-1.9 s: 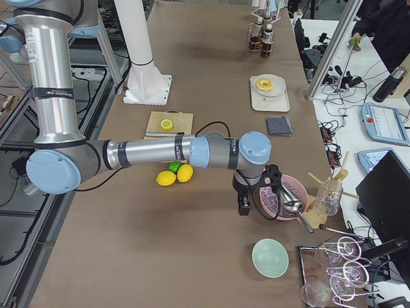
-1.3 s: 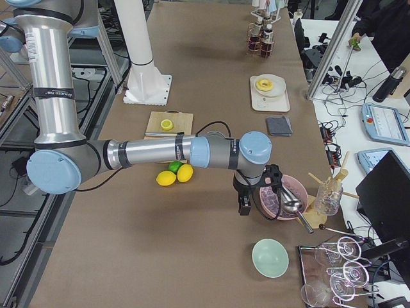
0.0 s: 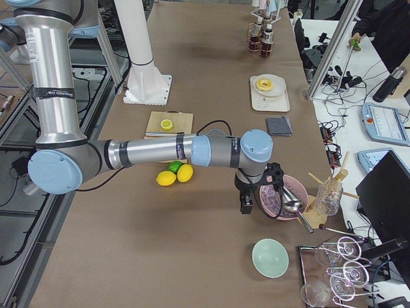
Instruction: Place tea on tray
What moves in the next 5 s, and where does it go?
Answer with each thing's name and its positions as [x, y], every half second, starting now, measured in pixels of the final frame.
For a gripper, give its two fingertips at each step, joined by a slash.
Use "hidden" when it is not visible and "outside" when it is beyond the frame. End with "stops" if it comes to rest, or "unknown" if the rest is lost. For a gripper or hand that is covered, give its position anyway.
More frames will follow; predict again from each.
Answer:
robot's left gripper: outside outside outside outside outside outside outside/[240, 4] [247, 6]/[246, 11] [250, 14]/[249, 21] [254, 15]/[253, 22] [256, 15]/[255, 22]
robot's right gripper: [241, 187]/[243, 210] [241, 187]/[244, 210] [242, 186]/[245, 208] [244, 185]/[246, 208] [245, 185]/[248, 208] [247, 183]/[249, 206] stops

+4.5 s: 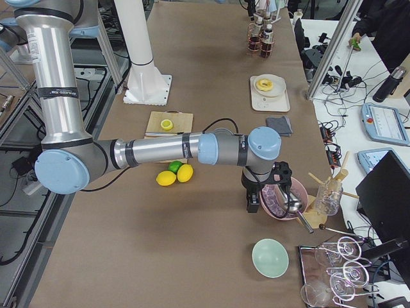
tea bottle with white cap: [256, 35] [256, 35] [256, 35] [256, 35] [256, 35] [256, 35] [256, 34] [257, 32] [257, 26] [257, 18] [253, 15]
robot's left gripper: [254, 15]/[253, 22] [256, 15]/[255, 22] [259, 18]/[258, 24] [261, 20]/[260, 24] [261, 20]/[260, 24] [261, 20]/[260, 24] [261, 21]/[260, 24] [262, 20]/[262, 22] [264, 13]/[264, 16] [264, 4]/[264, 6] outside

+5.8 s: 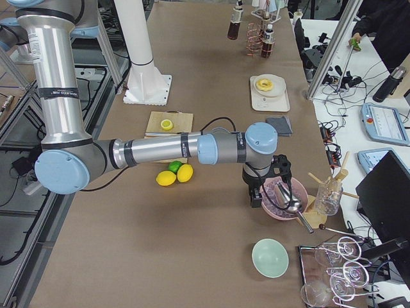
tea bottle with white cap: [235, 22] [230, 36] [225, 52] [221, 68] [218, 77] stops
robot's left gripper: [240, 5]/[241, 7] [234, 19]/[234, 21] [229, 37]/[230, 40] [223, 52]/[224, 55] [221, 61]/[222, 64] [221, 61]/[222, 67] [220, 54]/[221, 63] [229, 38]/[229, 46] [240, 30]/[241, 38] [243, 20]/[244, 28] [240, 2]/[239, 9]
robot's right gripper: [249, 182]/[253, 204] [249, 181]/[255, 202] [250, 177]/[256, 198] [252, 175]/[256, 196] [251, 173]/[256, 195] [251, 173]/[256, 194] [252, 164]/[257, 185] [252, 123]/[254, 141] [250, 103]/[251, 121] [247, 82]/[248, 96] [239, 69]/[238, 82]

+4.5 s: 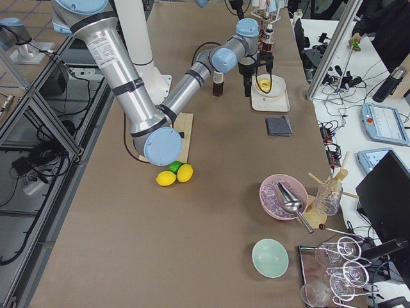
tea bottle with white cap: [218, 80] [218, 80] [218, 80] [218, 80] [218, 80] [218, 80] [218, 80] [218, 80] [218, 81] [230, 81] [245, 81]
robot's left gripper: [243, 20]/[244, 27] [240, 2]/[239, 9] outside outside stops
robot's right gripper: [247, 81]/[248, 96] [239, 69]/[238, 82] [228, 61]/[227, 73] [219, 55]/[217, 65] [217, 59]/[216, 68] [218, 62]/[218, 70] [219, 64]/[218, 70] [219, 64]/[218, 70] [218, 66]/[218, 70] [223, 64]/[222, 68] [236, 61]/[236, 65]

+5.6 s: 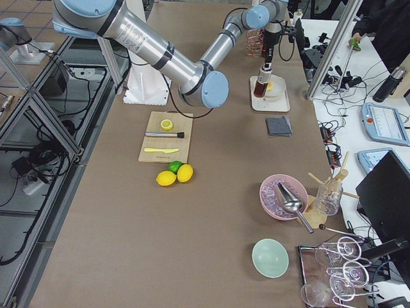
tea bottle with white cap: [263, 81] [269, 88] [276, 94] stops
robot's right gripper: [266, 65]/[267, 68] [279, 75]/[279, 79] [280, 78]/[281, 82] [277, 77]/[278, 81] [278, 77]/[279, 82] [278, 65]/[280, 76] [266, 54]/[267, 65] [262, 98]/[266, 111] [250, 156]/[256, 172] [240, 186]/[246, 207] [234, 193]/[239, 215]

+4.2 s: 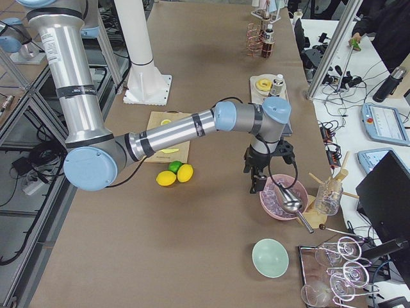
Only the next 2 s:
robot's right gripper: [246, 174]/[252, 193] [236, 192]/[241, 214] [234, 192]/[238, 215] [235, 190]/[239, 213] [237, 188]/[242, 210]

